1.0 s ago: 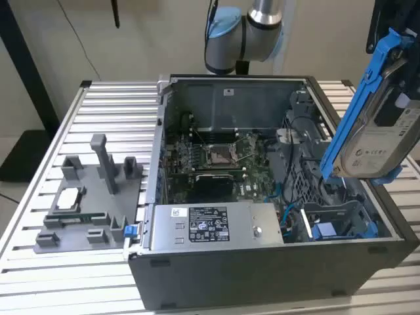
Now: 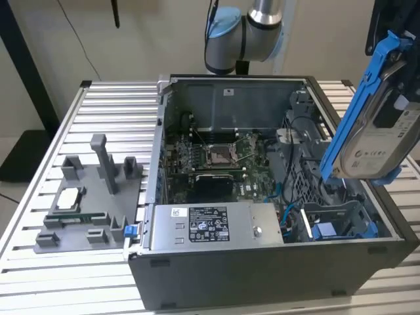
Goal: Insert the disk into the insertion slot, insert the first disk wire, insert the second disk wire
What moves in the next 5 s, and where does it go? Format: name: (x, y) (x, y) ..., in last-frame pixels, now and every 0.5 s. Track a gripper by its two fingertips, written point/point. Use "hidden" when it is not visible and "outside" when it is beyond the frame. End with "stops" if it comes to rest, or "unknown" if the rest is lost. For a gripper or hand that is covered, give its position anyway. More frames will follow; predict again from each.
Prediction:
hard drive in blue caddy: (386, 116) (385, 119) (383, 121) (382, 124) (381, 127) (380, 129) (379, 131) (377, 135) (373, 142) (370, 148) (367, 155)
black robot gripper: (384, 125)/(379, 116) (382, 127)/(377, 118) (381, 130)/(376, 120) (379, 132)/(375, 123) (378, 135)/(373, 125) (377, 137)/(372, 127) (375, 139)/(371, 129) (373, 143)/(369, 133) (369, 150)/(365, 140) (366, 156)/(362, 146) (364, 162)/(359, 153)

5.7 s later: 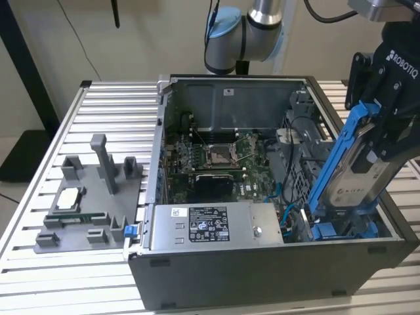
hard drive in blue caddy: (364, 163) (361, 167) (359, 170) (358, 171) (356, 172) (356, 173) stops
black robot gripper: (360, 171)/(355, 161) (357, 175)/(353, 166) (355, 178)/(351, 169) (354, 179)/(350, 170) (352, 179)/(348, 170) (351, 180)/(347, 171) (351, 181)/(347, 172) (351, 182)/(347, 173) stops

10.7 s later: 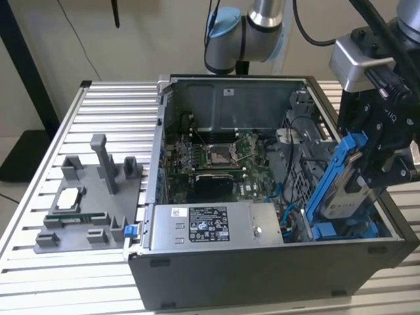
hard drive in blue caddy: (354, 183) (349, 195) (343, 207) (338, 219) (332, 231) (330, 236) stops
black robot gripper: (352, 190)/(348, 181) (350, 187)/(345, 176) (347, 184)/(341, 170) (344, 181)/(337, 165) (341, 178)/(333, 160) (339, 175)/(331, 159) (337, 174)/(331, 161) (335, 172)/(330, 163) stops

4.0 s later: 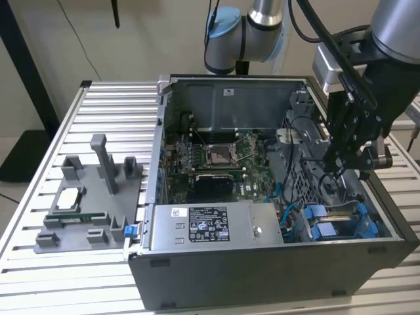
black disk cable: (318, 161) (318, 161) (318, 161) (318, 162) (320, 163) (322, 165) (324, 166) (324, 167) stops
black robot gripper: (333, 170)/(330, 165) (333, 170)/(330, 165) (333, 170)/(330, 165) (333, 171)/(331, 166) (336, 176)/(333, 170) (339, 180)/(336, 175) (342, 184)/(339, 179) (343, 186)/(340, 180) (344, 187)/(341, 182) (345, 190)/(342, 185) (346, 193)/(343, 188)

